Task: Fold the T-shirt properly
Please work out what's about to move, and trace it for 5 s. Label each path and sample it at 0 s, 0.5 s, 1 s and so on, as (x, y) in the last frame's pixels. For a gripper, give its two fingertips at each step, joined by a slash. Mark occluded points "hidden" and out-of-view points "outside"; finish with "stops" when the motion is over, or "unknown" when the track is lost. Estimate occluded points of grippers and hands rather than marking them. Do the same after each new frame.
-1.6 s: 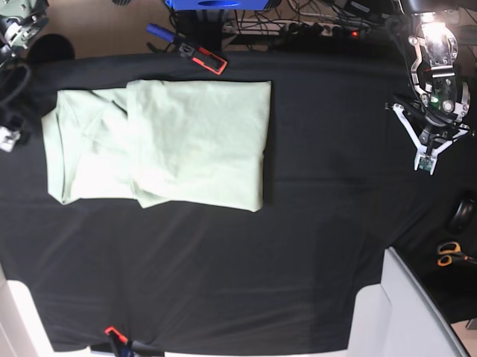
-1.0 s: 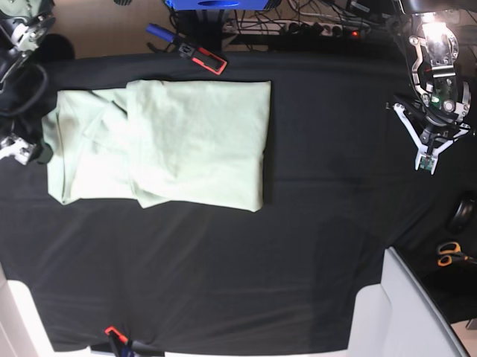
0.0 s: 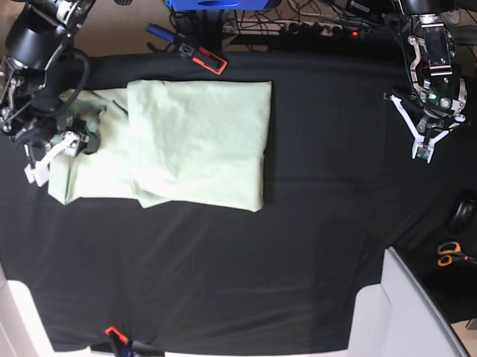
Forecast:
pale green T-shirt: (160, 144) (150, 143) (141, 142) (131, 144) (131, 145) (142, 146) (156, 147) (159, 147) (161, 147) (164, 147) (165, 147)
robot's right gripper: (101, 139)/(82, 135) (109, 135)/(106, 134) (65, 128)/(62, 128) (40, 148)/(37, 148) (77, 155)/(74, 155) (109, 152)/(105, 151) (133, 147)/(129, 146) (153, 142)/(150, 141) (177, 142)/(174, 141) (175, 150)/(172, 149) (175, 152)/(172, 151)

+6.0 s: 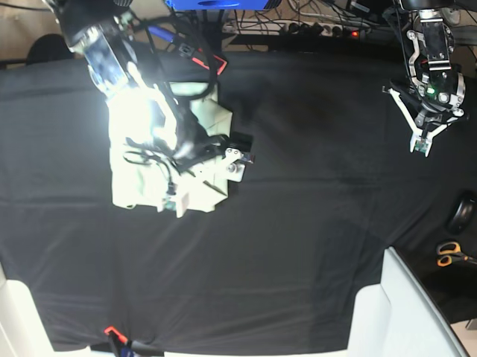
pale green T-shirt: (168, 147) (168, 147) (168, 147) (168, 147) (168, 147) (168, 147) (166, 146) (171, 144) (193, 147) (224, 171) (222, 189)
robot's left gripper: (417, 110)/(417, 110) (408, 109)/(408, 109) (361, 136)/(323, 127) (276, 149)/(246, 142) (236, 140)/(208, 140) (209, 139)/(179, 133) (190, 135)/(164, 126) (188, 119)/(185, 117) (222, 128)/(219, 126) (266, 183)/(265, 179) (238, 213)/(237, 208)
robot's right gripper: (233, 162)/(188, 150) (128, 151)/(127, 151) (80, 149)/(80, 149) (82, 136)/(81, 136) stops

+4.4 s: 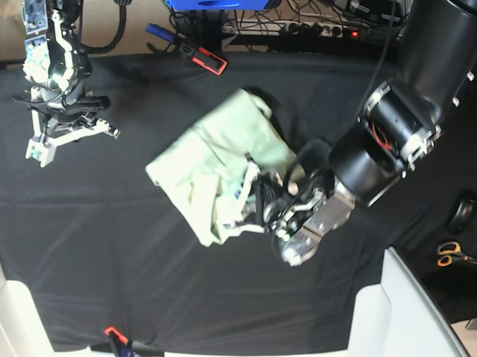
pale green T-shirt: (225, 167) (222, 190) (223, 188) (224, 187) (225, 187) (225, 189) stops
robot's left gripper: (259, 173)/(258, 169) (247, 210)/(246, 205) (235, 196)/(235, 191) (252, 188)/(250, 184) (251, 186)/(249, 182) (251, 196)/(248, 193) (249, 197)/(248, 193) (260, 246)/(241, 203) (244, 221)/(243, 221) (400, 185)/(400, 185) (458, 132)/(458, 132)
robot's right gripper: (81, 135)/(81, 135) (81, 136)/(80, 135) (81, 135)/(80, 135) (81, 135)/(81, 135) (81, 135)/(81, 135) (81, 135)/(81, 135) (81, 135)/(81, 135) (81, 135)/(81, 135) (118, 135)/(118, 135) (196, 153)/(195, 153) (218, 182)/(218, 182)

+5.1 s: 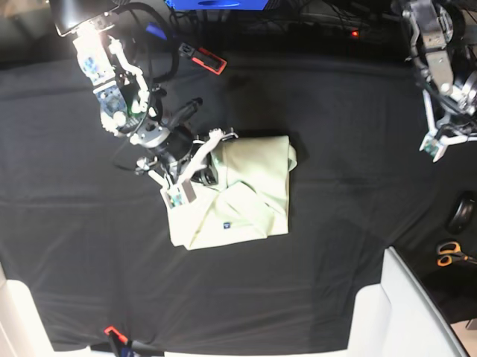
robot's left gripper: (462, 126)/(462, 126) (444, 128)/(444, 128) (435, 129)/(434, 129) (435, 127)/(435, 127) (435, 129)/(435, 129) (401, 144)/(401, 144) (358, 81)/(358, 81) (350, 21)/(350, 21) outside outside (284, 5)/(284, 5)
robot's right gripper: (216, 178)/(216, 178) (174, 177)/(174, 177) (169, 175)/(169, 175) (198, 159)/(198, 159) (202, 171)/(202, 171) (198, 164)/(198, 164) (107, 107)/(107, 107) (133, 28)/(133, 28) outside (116, 1)/(116, 1) (113, 3)/(112, 3)

